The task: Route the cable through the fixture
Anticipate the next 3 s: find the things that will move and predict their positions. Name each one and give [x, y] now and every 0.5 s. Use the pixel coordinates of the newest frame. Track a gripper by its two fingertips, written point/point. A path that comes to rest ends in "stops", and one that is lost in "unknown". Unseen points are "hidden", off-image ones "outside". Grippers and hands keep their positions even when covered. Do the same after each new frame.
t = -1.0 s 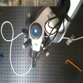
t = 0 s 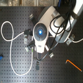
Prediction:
white cable: [32, 41] [32, 41] [33, 41] [32, 41] [32, 40] [32, 40] [31, 40]
robot's right gripper: [42, 38]/[42, 37] [42, 37]/[42, 36] [41, 36]/[41, 35] [41, 35]/[41, 34] [42, 35]/[42, 34] [41, 34]/[41, 33] [40, 34]/[40, 33]

